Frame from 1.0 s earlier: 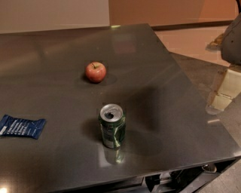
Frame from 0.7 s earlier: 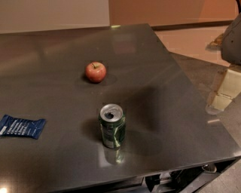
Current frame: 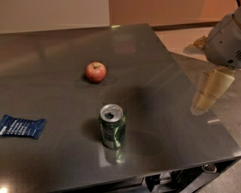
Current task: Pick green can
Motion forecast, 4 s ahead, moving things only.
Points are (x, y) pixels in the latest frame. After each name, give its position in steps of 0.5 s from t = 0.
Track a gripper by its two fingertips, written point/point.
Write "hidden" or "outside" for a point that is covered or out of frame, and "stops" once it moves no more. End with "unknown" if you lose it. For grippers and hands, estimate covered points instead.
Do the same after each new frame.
green soda can: (113, 126) (113, 126) (113, 126) (113, 126) (112, 126) (112, 126) (118, 115) (126, 99) (134, 83)
robot gripper: (184, 51)/(195, 113) (157, 59)/(175, 120) (135, 71)/(155, 132) (118, 84)/(136, 141) (112, 94)/(124, 139) (106, 104)/(112, 137) (110, 96)/(114, 125) (119, 78)/(124, 108) (127, 61)/(133, 90)

